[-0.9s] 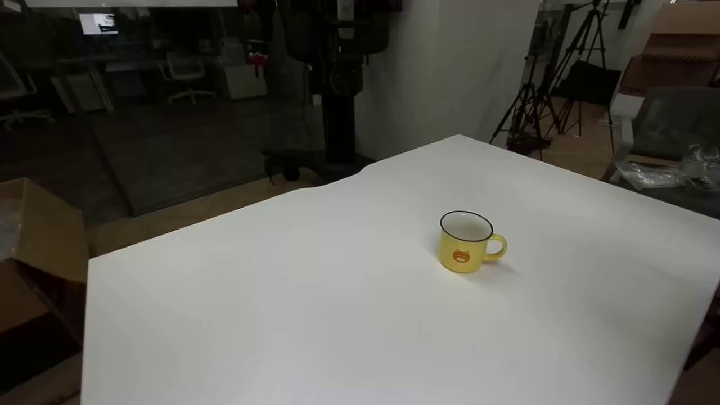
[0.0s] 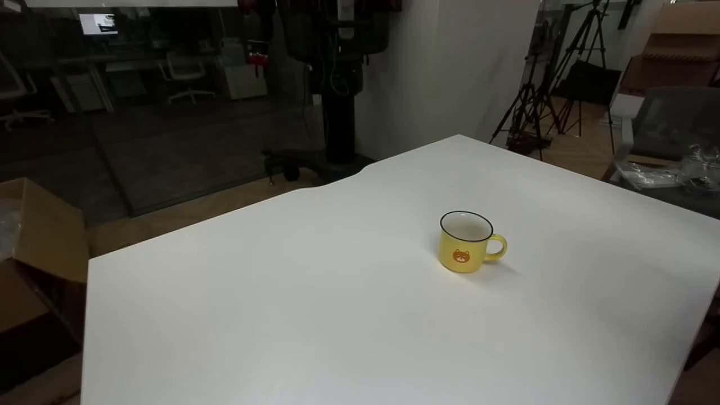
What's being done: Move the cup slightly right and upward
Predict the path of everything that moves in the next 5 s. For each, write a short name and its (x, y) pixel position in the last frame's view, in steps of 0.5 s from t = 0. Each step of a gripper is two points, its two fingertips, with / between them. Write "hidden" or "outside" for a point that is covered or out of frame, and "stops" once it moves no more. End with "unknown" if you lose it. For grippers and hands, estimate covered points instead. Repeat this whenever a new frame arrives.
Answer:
black two-finger gripper: outside outside (684, 101)/(704, 93) (626, 100)/(648, 92) (560, 120)/(584, 110) (539, 141)/(563, 129) (511, 172)/(536, 157) (490, 194)/(514, 177) (479, 212)/(502, 193) (477, 233)/(498, 216) (474, 236)/(488, 223)

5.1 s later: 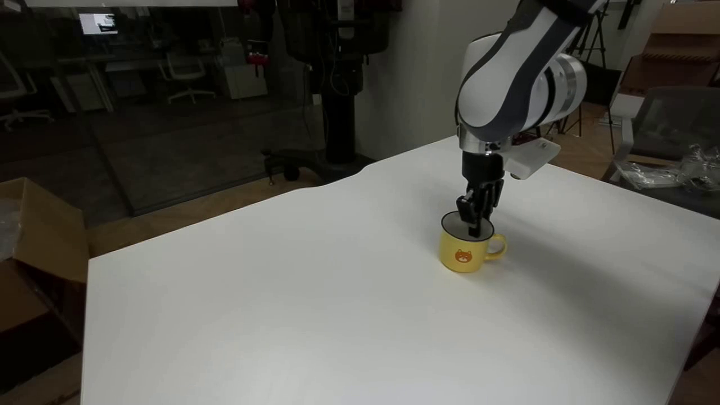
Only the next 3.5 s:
yellow mug with cartoon face: (469, 242) (469, 240) (460, 229) (450, 208) (450, 191) (453, 192) stops
black two-finger gripper: (474, 235)/(485, 224) (474, 233)/(478, 228) (466, 223)/(471, 219) (460, 203)/(466, 202) (463, 187)/(471, 189) (459, 185)/(476, 189) (456, 184)/(482, 189) (453, 182)/(486, 189)

